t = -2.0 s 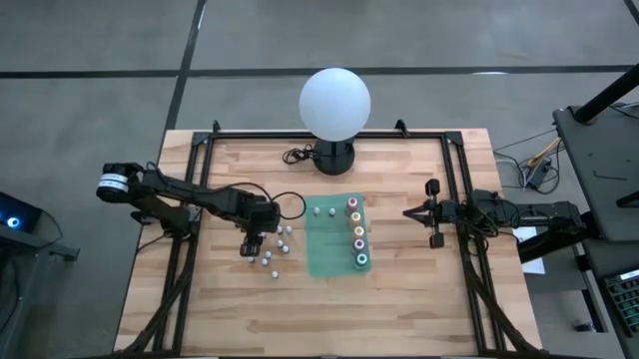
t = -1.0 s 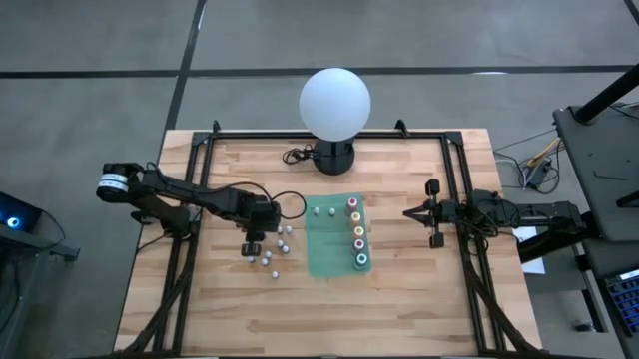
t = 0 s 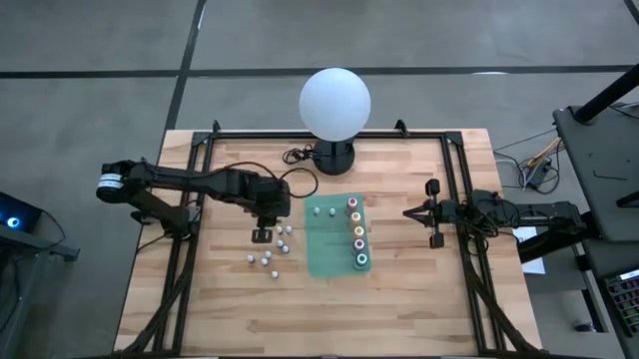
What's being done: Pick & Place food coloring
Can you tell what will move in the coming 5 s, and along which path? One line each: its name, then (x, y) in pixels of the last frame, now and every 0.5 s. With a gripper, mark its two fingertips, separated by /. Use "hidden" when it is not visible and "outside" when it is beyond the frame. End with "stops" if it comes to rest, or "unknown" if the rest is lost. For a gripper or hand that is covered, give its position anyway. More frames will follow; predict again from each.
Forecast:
robot's left gripper: (282, 216)/(281, 218) (302, 206)/(302, 209) (315, 207)/(315, 210) (322, 211)/(322, 214) (325, 211)/(325, 213) (324, 201)/(324, 203) (326, 195)/(326, 198) (327, 194)/(327, 197) (328, 194)/(328, 197) (327, 197)/(327, 200) (327, 204)/(327, 207)

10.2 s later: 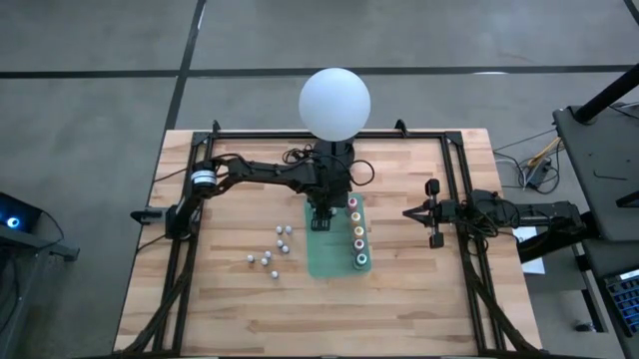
robot's left gripper: (330, 206)/(329, 214) (329, 204)/(328, 212) (336, 193)/(335, 202) (330, 187)/(330, 196) (316, 195)/(315, 205) (284, 207)/(283, 217) (277, 213)/(276, 223) (277, 220)/(276, 229) (281, 223)/(280, 232) stops

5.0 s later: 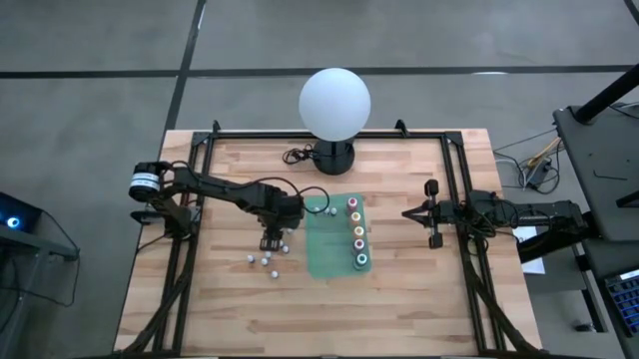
robot's left gripper: (284, 225)/(283, 234) (285, 226)/(284, 231) (284, 226)/(284, 228) (289, 216)/(288, 219) (304, 209)/(303, 211) (317, 212)/(316, 215) (331, 211)/(331, 214) (334, 216)/(334, 219) stops

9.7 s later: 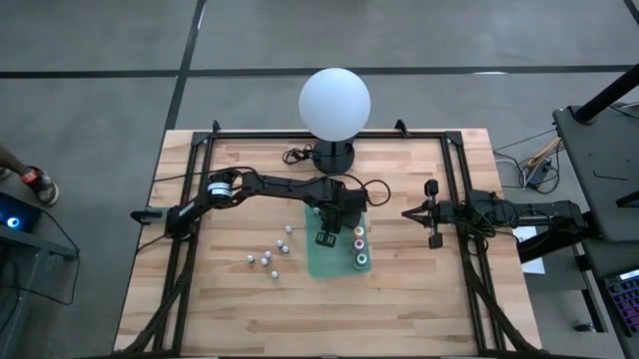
robot's left gripper: (339, 224)/(338, 228) (341, 223)/(338, 229) (339, 221)/(337, 229) (347, 217)/(344, 224) (346, 212)/(345, 220) (341, 213)/(340, 222) (312, 216)/(312, 218) (295, 213)/(295, 213) (280, 218)/(280, 218) (278, 219)/(278, 219) (284, 221)/(284, 221)

